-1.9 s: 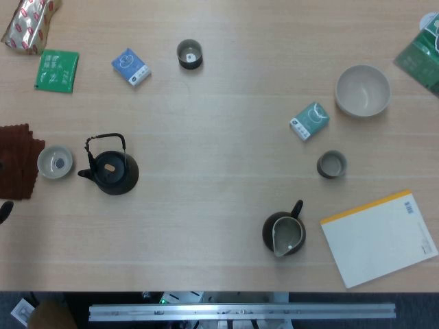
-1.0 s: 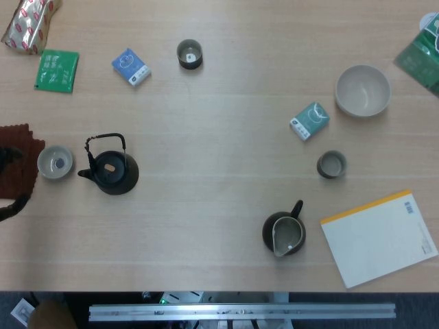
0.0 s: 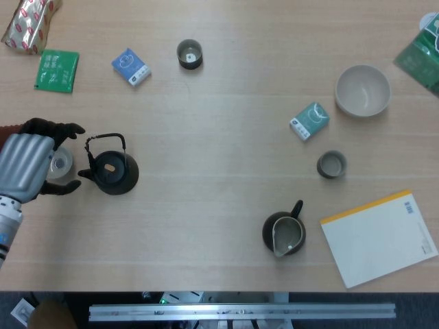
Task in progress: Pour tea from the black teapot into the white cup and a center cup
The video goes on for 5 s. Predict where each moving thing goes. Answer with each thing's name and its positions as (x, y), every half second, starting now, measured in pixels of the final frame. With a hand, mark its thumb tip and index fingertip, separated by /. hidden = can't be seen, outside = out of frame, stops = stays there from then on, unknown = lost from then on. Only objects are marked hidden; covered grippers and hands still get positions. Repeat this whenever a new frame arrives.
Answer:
black teapot: (113, 169) (113, 169) (113, 169) (113, 169) (116, 170) (131, 176) (140, 180) stops
left robot hand: (79, 182)/(84, 131) (90, 178)/(80, 130) (96, 184)/(80, 143) (95, 182)/(79, 140) (99, 190)/(85, 146) (124, 197)/(120, 148) (145, 205)/(149, 152) (149, 209)/(165, 154) (152, 208)/(175, 147) (156, 205)/(178, 143) (145, 202)/(170, 139)

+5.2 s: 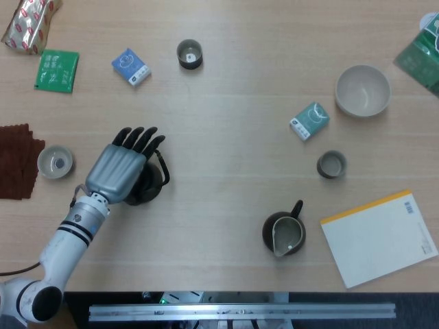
black teapot: (141, 180) (130, 164) (128, 162) (128, 162) (127, 163) (124, 166) (106, 166) (96, 169) (88, 172) stops
left robot hand: (137, 201)/(164, 137) (110, 181)/(134, 118) (104, 170)/(121, 107) (125, 183)/(136, 120) (158, 198)/(156, 140) (156, 208)/(154, 158) (130, 216)/(127, 146) (109, 227)/(121, 158) (90, 233)/(111, 171) (91, 226)/(109, 174) (84, 217)/(97, 171)

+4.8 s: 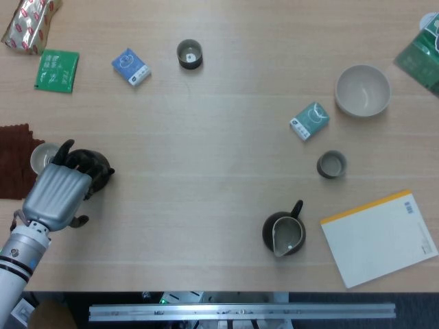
left robot hand: (87, 218)/(101, 171) (79, 216)/(91, 171) (76, 217)/(82, 170) (75, 219)/(79, 173) (77, 223)/(82, 180) (80, 227)/(88, 187) (82, 230)/(90, 190) (80, 233)/(88, 191) (80, 233)/(85, 193) (92, 224)/(86, 187) (101, 205)/(85, 174)

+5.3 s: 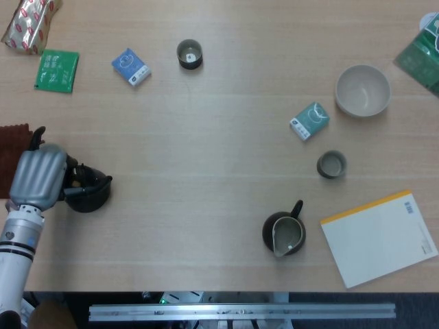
black teapot: (85, 188) (80, 180) (79, 172) (79, 166) (73, 160) (64, 152) (62, 152) (57, 154) (53, 156) (51, 158) (48, 158)
left robot hand: (91, 190)/(78, 166) (79, 183)/(70, 156) (75, 176)/(67, 150) (73, 173)/(67, 147) (67, 171)/(62, 144) (60, 169)/(56, 140) (55, 170)/(51, 140) (50, 172)/(45, 141) (46, 174)/(42, 144) (44, 175)/(40, 145) (41, 175)/(37, 145)
right robot hand: outside outside outside outside outside outside (403, 182)/(384, 149) (374, 185)/(346, 153) (358, 180)/(332, 152) (344, 176)/(321, 152) (338, 175)/(316, 153)

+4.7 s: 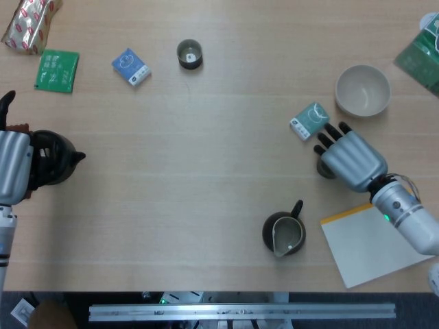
black teapot: (50, 158) (47, 158) (45, 159) (47, 158) (49, 159) (49, 160) (44, 162) (43, 162) (43, 161) (57, 160) (87, 158)
small dark teacup: (331, 164) (331, 164) (328, 164) (300, 159) (254, 160) (229, 157) (220, 158) stops
left robot hand: (43, 175)/(40, 145) (39, 175)/(36, 145) (37, 176)/(34, 146) (39, 175)/(36, 145) (41, 177)/(38, 147) (42, 179)/(39, 149) (37, 181)/(33, 151) (35, 181)/(32, 152) (36, 181)/(32, 151) (53, 179)/(52, 149) (87, 175)/(90, 147)
right robot hand: (340, 175)/(318, 153) (336, 175)/(315, 153) (334, 174)/(312, 152) (308, 169)/(286, 144) (261, 169)/(239, 143) (235, 166)/(212, 142) (226, 168)/(202, 144) (223, 170)/(197, 145) (227, 165)/(194, 135) (288, 148)/(252, 103) (362, 142)/(332, 86)

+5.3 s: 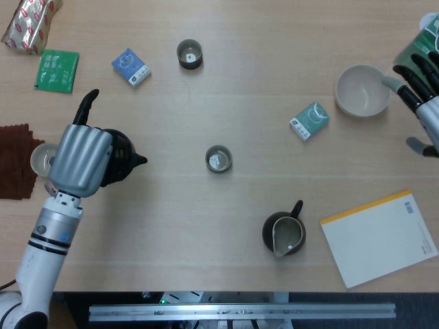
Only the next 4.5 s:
black teapot: (110, 157) (138, 152) (157, 147) (165, 143) (174, 144) (180, 144) (180, 143) (177, 141) stops
left robot hand: (112, 173)/(118, 146) (146, 167)/(153, 142) (171, 160)/(177, 137) (182, 156)/(187, 134) (192, 161)/(197, 139) (200, 165)/(205, 145) stops
right robot hand: (409, 141)/(384, 80) (426, 145)/(403, 84) outside outside outside outside outside outside outside outside

